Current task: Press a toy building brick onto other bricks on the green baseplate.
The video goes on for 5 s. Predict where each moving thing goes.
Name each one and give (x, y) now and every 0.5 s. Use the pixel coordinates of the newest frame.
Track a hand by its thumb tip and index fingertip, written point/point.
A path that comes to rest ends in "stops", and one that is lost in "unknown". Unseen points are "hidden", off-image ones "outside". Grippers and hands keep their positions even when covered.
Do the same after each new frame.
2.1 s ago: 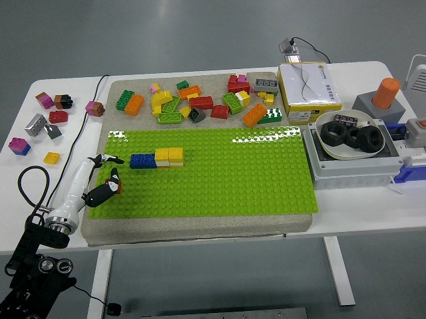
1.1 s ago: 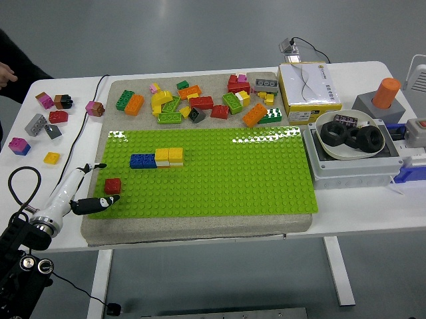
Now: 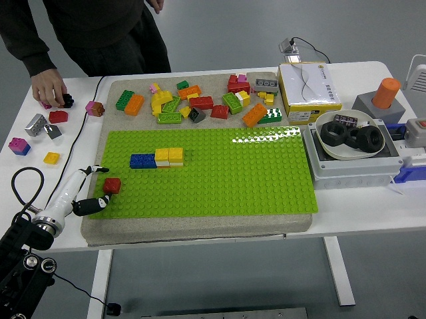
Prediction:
red square brick: (112, 185) (112, 185) (112, 185) (112, 185) (112, 185) (112, 186) (112, 186) (113, 185) (112, 183) (113, 174) (123, 160)
brown square brick: (59, 102) hidden hidden (67, 48) (67, 60) (85, 60) (98, 56) (101, 56) (98, 58) stops
black brick: (67, 101) (128, 13) hidden hidden hidden hidden hidden hidden hidden hidden hidden
white and black robot hand: (111, 193)/(109, 170) (112, 195)/(111, 173) (112, 195)/(111, 173) (111, 195)/(111, 173) (111, 194)/(111, 173) (110, 194)/(111, 175) (109, 194)/(112, 177) (110, 193)/(113, 176) (109, 191)/(112, 175) (110, 182)/(112, 166) (120, 169)/(122, 152)
human hand on the left: (66, 92)/(63, 104) (122, 6)/(124, 19) (113, 9)/(102, 14) (70, 44)/(64, 52) (69, 56)/(65, 66) (89, 54)/(86, 68) (103, 50)/(100, 65) (106, 51)/(104, 65) (103, 53)/(101, 66) stops
human hand on the right: (152, 5)/(158, 13) (157, 9)/(160, 16) (154, 15)/(155, 29) (125, 64)/(126, 70) (152, 64)/(153, 71) (183, 39)/(186, 45) (191, 22)/(194, 25) (193, 34)/(198, 33) (194, 37)/(200, 35) stops

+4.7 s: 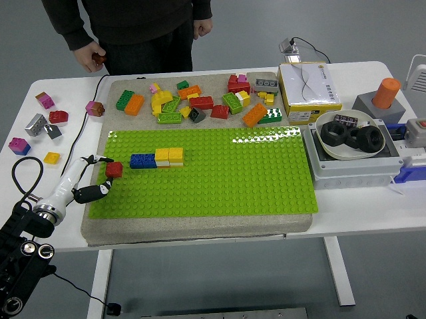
red square brick: (114, 169) (129, 154) (143, 150) (144, 156) (147, 156) stops
brown square brick: (99, 58) (95, 57) (78, 67) (78, 179) (98, 187) (107, 190) stops
white and black robot hand: (111, 177)/(113, 161) (126, 163)/(128, 146) (140, 159)/(142, 142) (141, 165)/(143, 147) (144, 166)/(147, 148) (147, 167)/(150, 149) (148, 168)/(152, 149) (148, 169)/(150, 148) (149, 167)/(150, 146) (150, 166)/(152, 143) (149, 166)/(150, 139)
human hand on the left: (104, 54)/(100, 68) (100, 53)/(97, 66) (81, 60)/(78, 81) (81, 175)/(70, 187) (96, 175)/(88, 190) (80, 139)/(73, 152) (62, 49)/(56, 55) (49, 12)/(49, 17) (5, 13)/(2, 18) outside outside
human hand on the right: (196, 39)/(202, 36) (196, 39)/(202, 36) (193, 37)/(199, 35) (170, 24)/(175, 19) (162, 17)/(166, 12) (165, 20)/(169, 16) (171, 23)/(177, 20) (165, 19)/(170, 17) (52, 29)/(57, 30) outside outside

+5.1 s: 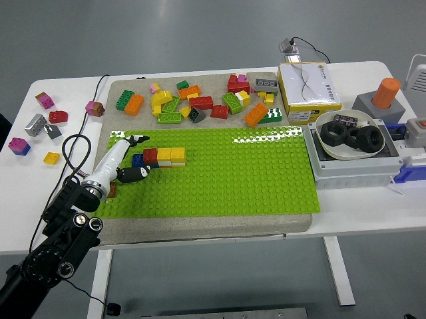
white and black robot hand: (148, 166)/(149, 138) (122, 152)/(90, 108) (144, 152)/(127, 138) (159, 155)/(138, 140) (166, 159)/(146, 144) (170, 161)/(151, 147) (169, 160)/(150, 149) (168, 159)/(148, 150) stops

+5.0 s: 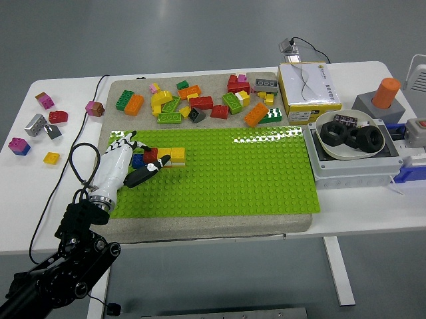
white and black robot hand: (170, 156)/(151, 150) (169, 158)/(151, 152) (170, 160)/(151, 153) (170, 161)/(151, 153) (168, 161)/(149, 154) (171, 155)/(152, 146) (167, 143)/(150, 135) (129, 146)/(118, 139) (108, 157)/(97, 142) (91, 171)/(102, 164) (90, 173)/(101, 162)

